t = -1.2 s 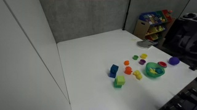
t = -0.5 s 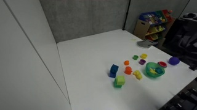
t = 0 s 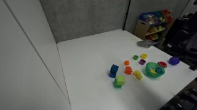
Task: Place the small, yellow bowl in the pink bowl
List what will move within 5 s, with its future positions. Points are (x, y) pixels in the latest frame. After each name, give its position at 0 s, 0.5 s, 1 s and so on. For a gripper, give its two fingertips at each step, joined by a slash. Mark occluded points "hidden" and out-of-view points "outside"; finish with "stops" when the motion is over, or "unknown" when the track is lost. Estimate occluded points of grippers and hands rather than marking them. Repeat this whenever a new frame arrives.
small yellow bowl: (144, 56) (144, 56) (144, 56) (144, 56) (144, 56) (144, 56) (144, 56) (144, 56) (144, 56) (146, 56) (152, 56)
gripper: (173, 47)/(166, 51) (163, 48)/(154, 49) (158, 48)/(149, 49) (157, 48)/(148, 48) (159, 49)/(149, 49) (158, 52)/(149, 52) (156, 55)/(147, 54) (155, 56)/(146, 55) (152, 56)/(146, 56) (149, 56)/(148, 56) (155, 57)/(154, 56)

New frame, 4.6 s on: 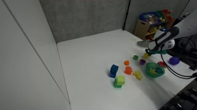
small yellow bowl: (146, 56) (153, 56) (161, 56) (166, 59) (165, 61) (165, 63) (164, 63) (163, 64) stops
gripper: (150, 56)/(149, 56) (157, 56)/(156, 56) (165, 56)/(164, 56) (170, 60)/(169, 60) (169, 61)/(168, 61) (169, 63)/(168, 63) (168, 63)/(167, 63) (170, 61)/(163, 60) (169, 59)/(159, 57) (167, 51)/(157, 50) (174, 42)/(164, 42)

